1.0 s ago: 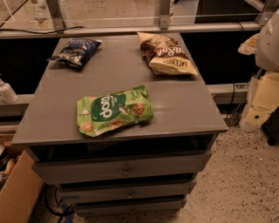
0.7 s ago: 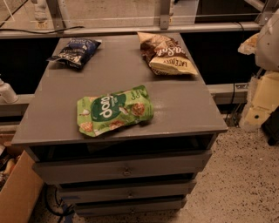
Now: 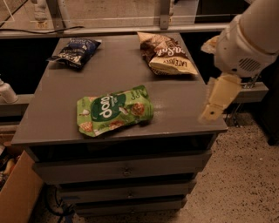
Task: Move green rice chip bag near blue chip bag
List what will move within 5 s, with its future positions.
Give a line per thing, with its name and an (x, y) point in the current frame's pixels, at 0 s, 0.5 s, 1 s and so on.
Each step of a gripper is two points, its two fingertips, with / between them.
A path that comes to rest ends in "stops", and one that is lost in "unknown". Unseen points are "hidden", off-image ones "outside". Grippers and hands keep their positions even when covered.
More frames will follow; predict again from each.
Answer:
green rice chip bag: (115, 111) (115, 111) (115, 111) (115, 111) (115, 111) (115, 109) (115, 106) (115, 100) (113, 88) (117, 81) (116, 66)
robot gripper: (204, 121)/(202, 49) (176, 122)/(177, 52) (156, 128)/(160, 60) (139, 125)/(141, 62) (128, 125)/(129, 68) (121, 123)/(123, 76) (119, 113)/(121, 82) (116, 102)/(118, 83) (113, 87)/(115, 72) (116, 80)/(118, 65) (115, 65)/(117, 52)

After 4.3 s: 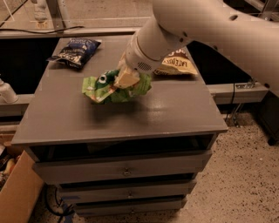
green rice chip bag: (117, 87) (116, 71) (116, 56) (114, 44) (110, 43) (99, 48) (94, 51) (91, 53) (90, 52) stops
blue chip bag: (76, 53) (76, 53) (76, 53) (76, 53) (76, 53) (69, 54) (63, 55) (60, 55) stops
robot gripper: (116, 85)/(119, 70) (115, 70)/(118, 56) (115, 55)/(117, 43) (113, 43)/(115, 32) (109, 43)/(111, 32) (99, 47)/(101, 36) (94, 51)/(95, 39) (91, 54)/(93, 41) (91, 64)/(92, 40) (93, 72)/(97, 31) (97, 70)/(104, 21)

